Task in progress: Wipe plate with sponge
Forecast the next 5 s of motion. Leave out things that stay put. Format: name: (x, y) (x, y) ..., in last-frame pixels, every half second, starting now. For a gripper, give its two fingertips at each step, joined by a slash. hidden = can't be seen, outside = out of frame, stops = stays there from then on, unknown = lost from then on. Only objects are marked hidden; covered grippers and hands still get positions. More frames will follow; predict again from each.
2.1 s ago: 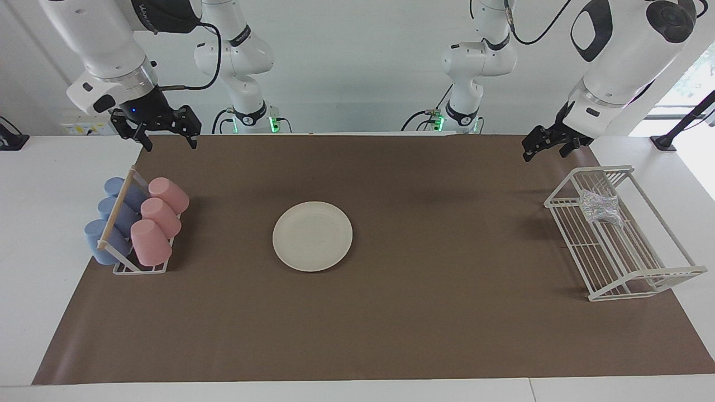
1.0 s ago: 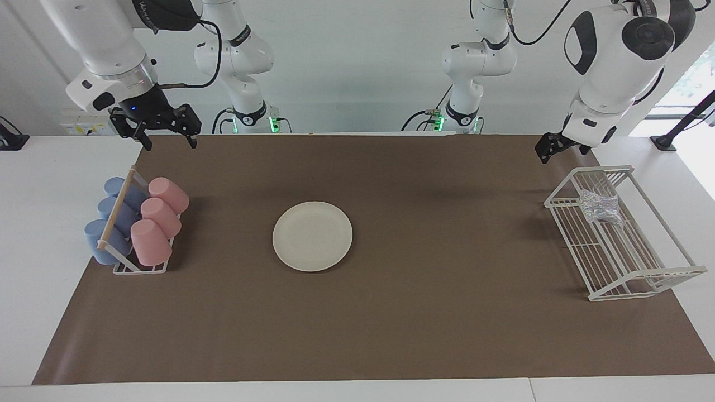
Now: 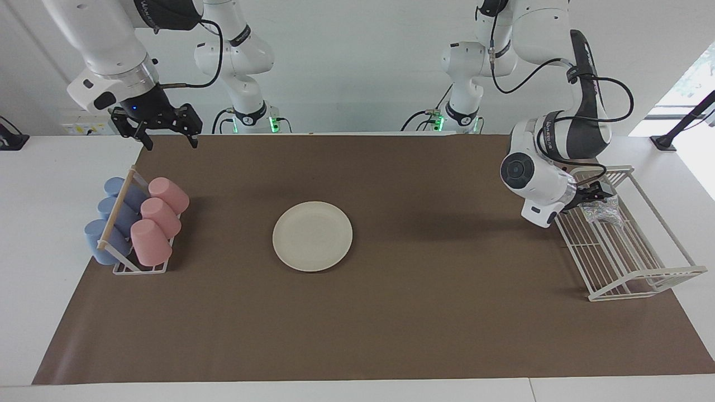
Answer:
silver mesh sponge: (600, 208) (602, 208) (600, 208) (578, 191) (537, 167) (492, 153) (444, 153) (410, 148) (386, 141) (372, 136) (369, 134)
robot's left gripper: (568, 210)/(604, 198) (580, 207)/(600, 201) (590, 205)/(592, 204) (576, 183)/(578, 182) (543, 146)/(545, 146) (503, 142)/(503, 142) (456, 141)/(456, 141) (422, 136)/(422, 136) (402, 132)/(402, 132) (387, 126)/(387, 127) (383, 124)/(383, 125)
robot's right gripper: (152, 147)/(194, 145) (152, 147)/(194, 145) (152, 147)/(194, 145) (152, 147)/(194, 146) (154, 145)/(194, 148) (189, 134)/(219, 151) (241, 117)/(257, 143) (271, 111)/(281, 137) (324, 110)/(326, 136) (350, 116)/(352, 140) (359, 114)/(361, 137)

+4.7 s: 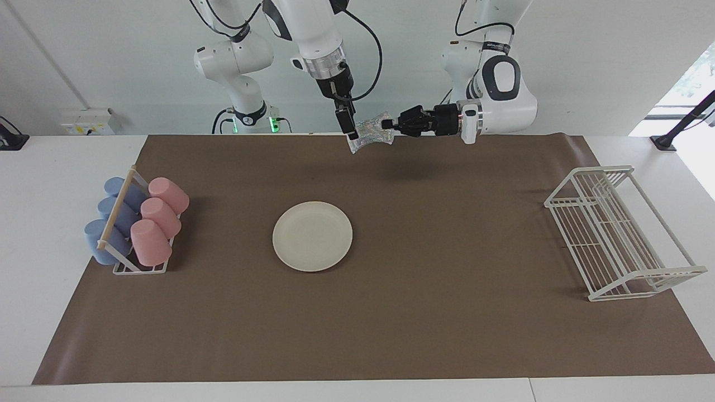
silver mesh sponge: (370, 134) (368, 133) (368, 132) (369, 131) (369, 130) (365, 141) (351, 191) (327, 219) (327, 221) (303, 232) (310, 230)
robot's left gripper: (384, 125)/(384, 125) (383, 124)/(383, 124) (383, 122)/(383, 122) (382, 121)/(382, 122) (385, 119)/(388, 125) (416, 134)/(427, 144) (431, 139)/(445, 147) (438, 142)/(454, 149) (441, 142)/(457, 149) (443, 144)/(460, 150) (447, 145)/(463, 150)
robot's right gripper: (352, 115)/(355, 139) (364, 114)/(367, 136) (366, 122)/(368, 135) (367, 129)/(368, 132) (367, 129)/(368, 131) (359, 137)/(359, 139) (350, 196)/(351, 198) (324, 218)/(325, 220) (324, 223)/(325, 225) (297, 234)/(298, 236) (317, 226)/(318, 228)

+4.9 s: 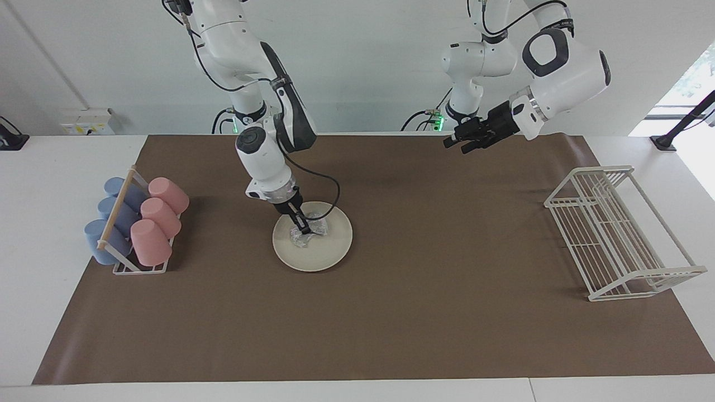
silver mesh sponge: (309, 230) (313, 228) (306, 231) (317, 226) (330, 223) (345, 208) (373, 181) (400, 157) (408, 151) stops
robot's left gripper: (447, 145)/(463, 150) (447, 145)/(463, 150) (448, 145)/(463, 150) (447, 145)/(463, 150) (448, 145)/(464, 150) (447, 145)/(463, 150) (447, 146)/(463, 150) (441, 142)/(452, 147) (431, 147)/(437, 151) (424, 148)/(429, 151) (421, 149)/(423, 150)
robot's right gripper: (306, 231)/(307, 233) (318, 226)/(319, 228) (295, 235)/(297, 237) (318, 226)/(319, 228) (323, 225)/(324, 227) (343, 210)/(344, 212) (379, 180)/(379, 183) (396, 159)/(397, 161) (406, 150)/(407, 152) stops

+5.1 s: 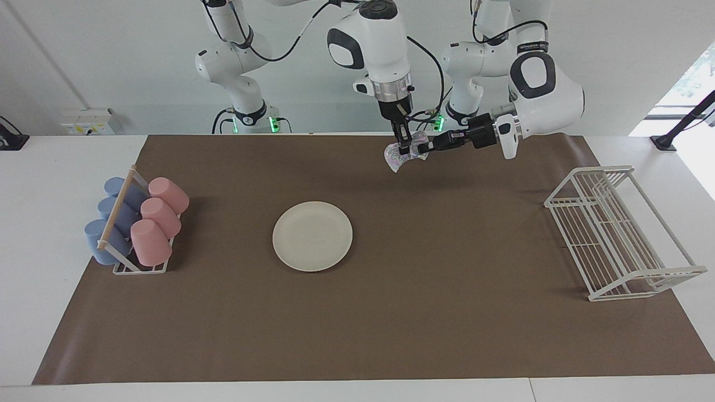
silver mesh sponge: (407, 152) (406, 152) (407, 150) (420, 161) (450, 170) (498, 170) (545, 169) (593, 181) (600, 196) (598, 201) (596, 201)
robot's left gripper: (421, 149)/(421, 150) (420, 149)/(421, 149) (422, 150)/(423, 150) (431, 157)/(431, 157) (464, 174)/(464, 174) (506, 171)/(507, 171) (545, 165)/(546, 164) (590, 174)/(592, 173) (598, 197)/(599, 197) (593, 200)/(594, 200) (587, 203)/(595, 198)
robot's right gripper: (405, 152)/(405, 154) (402, 151)/(404, 157) (346, 161)/(359, 181) (252, 166)/(278, 183) (192, 163)/(226, 171) (166, 165)/(204, 169) (164, 165)/(203, 167) (155, 167)/(195, 165) (152, 168)/(192, 164) (141, 167)/(182, 164) (142, 165)/(183, 162)

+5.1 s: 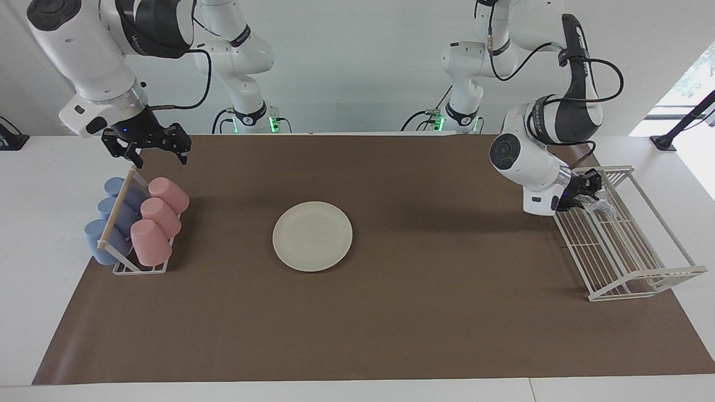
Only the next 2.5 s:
robot's left gripper: (585, 205)/(597, 197) (575, 210)/(607, 189) (572, 205)/(605, 183) (562, 169)/(596, 150) (530, 143)/(559, 131) (530, 144)/(561, 133)
robot's right gripper: (142, 165)/(183, 162) (149, 165)/(190, 161) (149, 165)/(191, 161) (151, 165)/(193, 161) (156, 165)/(198, 160) (158, 164)/(200, 159)

